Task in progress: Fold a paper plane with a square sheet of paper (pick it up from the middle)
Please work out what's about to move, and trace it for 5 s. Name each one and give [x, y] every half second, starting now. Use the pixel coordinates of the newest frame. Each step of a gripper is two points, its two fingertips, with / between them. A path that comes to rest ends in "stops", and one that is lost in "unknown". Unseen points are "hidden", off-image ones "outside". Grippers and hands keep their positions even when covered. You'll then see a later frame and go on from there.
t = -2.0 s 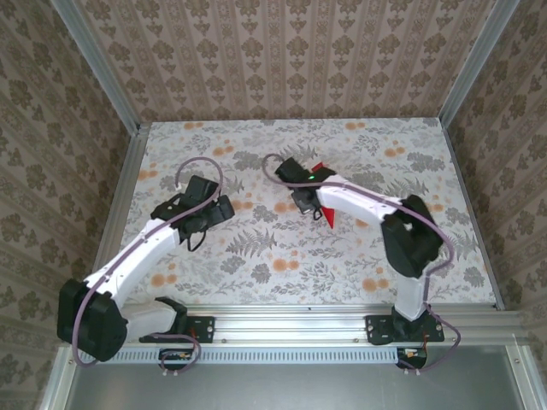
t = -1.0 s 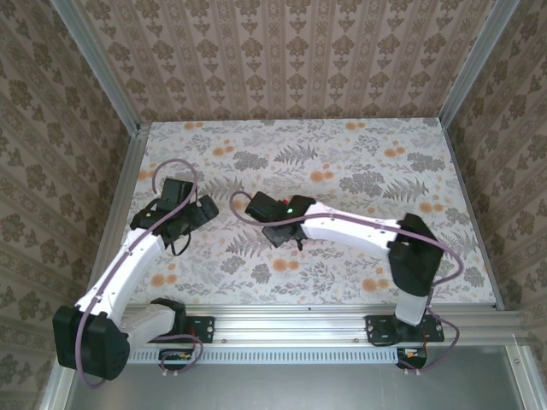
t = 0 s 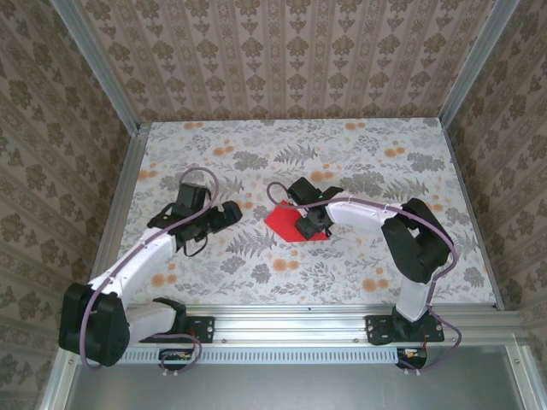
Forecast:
red folded paper: [293, 224] [291, 223] [289, 222] [289, 221] [288, 221] [287, 217] [279, 218] [272, 223] [266, 227] [263, 229] [261, 230]
robot's left gripper: [211, 227]/[236, 214] [237, 233]/[260, 222] [256, 238]/[274, 230] [267, 234]/[281, 227] [276, 230]/[283, 226] [278, 224]/[279, 224] [269, 225]/[270, 225] [263, 232]/[263, 231] [261, 234]/[261, 233] [255, 236]/[259, 232] [234, 225]/[253, 215]
robot's right gripper: [307, 229]/[320, 219] [304, 226]/[313, 222] [301, 227]/[307, 226] [304, 226]/[307, 226] [303, 225]/[307, 226] [300, 215]/[314, 216] [286, 227]/[300, 216] [275, 249]/[284, 233] [274, 243]/[279, 235] [274, 245]/[276, 242] [271, 242]/[272, 241]

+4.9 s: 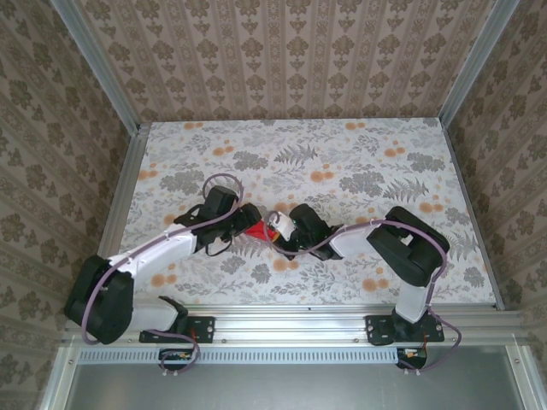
red folded paper: [262, 231] [259, 228] [259, 224] [260, 220] [261, 215] [262, 216] [262, 216] [264, 215] [268, 215] [272, 213] [276, 211]
robot's left gripper: [238, 228]/[256, 216] [224, 233]/[243, 224] [229, 231]/[246, 225] [238, 229]/[250, 226] [250, 219]/[259, 216] [255, 219]/[262, 216] [256, 218]/[262, 216] [257, 218]/[263, 216] [257, 218]/[264, 216] [257, 216]/[266, 214] [261, 212]/[270, 209]
robot's right gripper: [272, 243]/[273, 241] [266, 239]/[266, 239] [266, 235]/[267, 235] [269, 227]/[269, 228] [270, 226]/[271, 227] [271, 226]/[271, 226] [271, 226]/[272, 226] [271, 224]/[273, 226] [275, 225]/[277, 226] [281, 224]/[281, 224] [284, 221]/[285, 221]

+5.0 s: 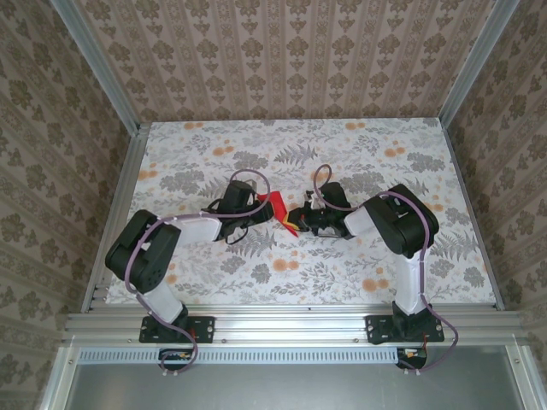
robot's right gripper: [284, 221]/[285, 221] [285, 222]/[285, 222] [286, 220]/[286, 220] [286, 219]/[286, 219] [286, 219]/[286, 219] [286, 218]/[286, 219] [287, 218]/[288, 220] [292, 223]/[295, 226] [293, 227]/[296, 230] [290, 224]/[296, 227] [288, 215]/[295, 217]

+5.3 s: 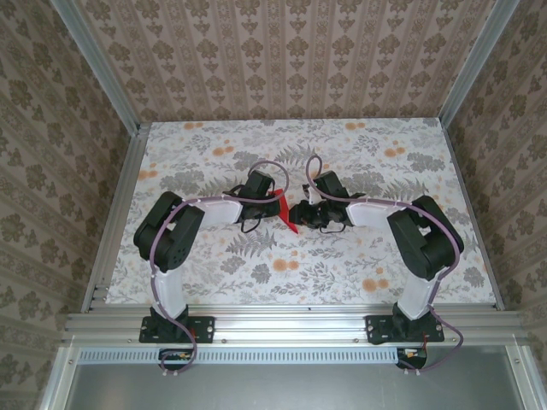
robot's right gripper: [288, 220]/[294, 222] [290, 222]/[296, 224] [290, 222]/[296, 223] [288, 219]/[293, 220] [288, 222]/[289, 222] [288, 227]/[289, 228] [287, 230]/[289, 230] [288, 232]/[289, 233] stops

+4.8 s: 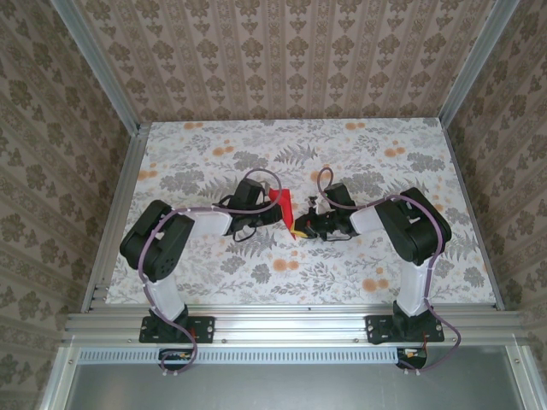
robot's left gripper: [273, 214]/[279, 213] [280, 215]/[283, 214] [281, 215]/[284, 214] [283, 213]/[286, 213] [285, 213]/[288, 212] [285, 213]/[288, 212] [285, 213]/[289, 212] [283, 200]/[289, 199] [285, 207]/[289, 206] stops

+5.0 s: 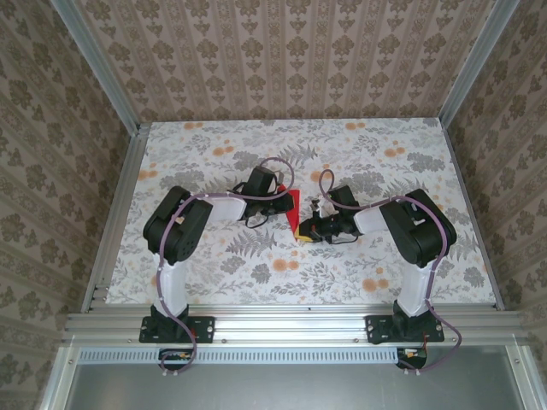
robot's right gripper: [296, 236]/[296, 236] [296, 236]/[296, 236] [300, 235]/[302, 237] [292, 220]/[294, 220] [290, 229]/[292, 229] [294, 231]/[296, 232] [302, 236]/[304, 236] [297, 229]/[304, 229] [293, 226]/[299, 226] stops

